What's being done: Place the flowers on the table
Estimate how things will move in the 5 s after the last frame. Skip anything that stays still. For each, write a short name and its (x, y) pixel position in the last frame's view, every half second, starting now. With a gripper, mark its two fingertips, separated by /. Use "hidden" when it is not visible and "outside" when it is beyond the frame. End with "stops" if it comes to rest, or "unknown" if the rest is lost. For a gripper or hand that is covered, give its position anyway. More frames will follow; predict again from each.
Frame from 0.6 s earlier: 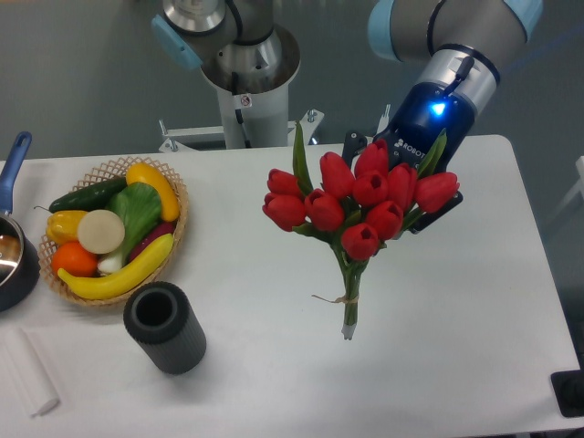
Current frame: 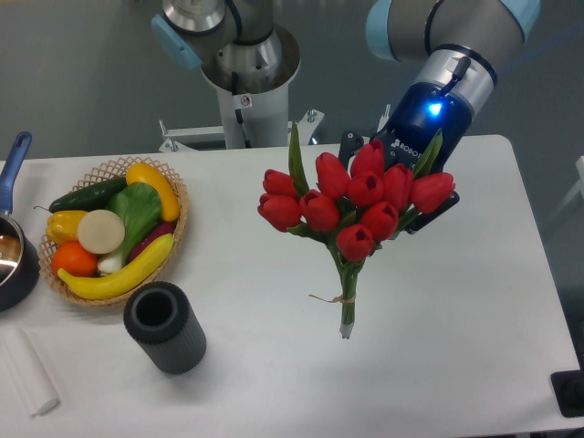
red tulip bouquet: (352, 214) (352, 222) (352, 230) (351, 237) (338, 265) (319, 285) (308, 268) (304, 271) (302, 280) (301, 286) (301, 286)
gripper: (369, 251)/(335, 230) (366, 251)/(332, 229) (373, 256)/(338, 236) (381, 264)/(346, 246) (378, 283)/(343, 270) (352, 294)/(324, 282) (323, 274)/(305, 258) (315, 260)/(302, 242) (308, 269)/(295, 251) (323, 287)/(294, 250) (342, 292)/(299, 262)

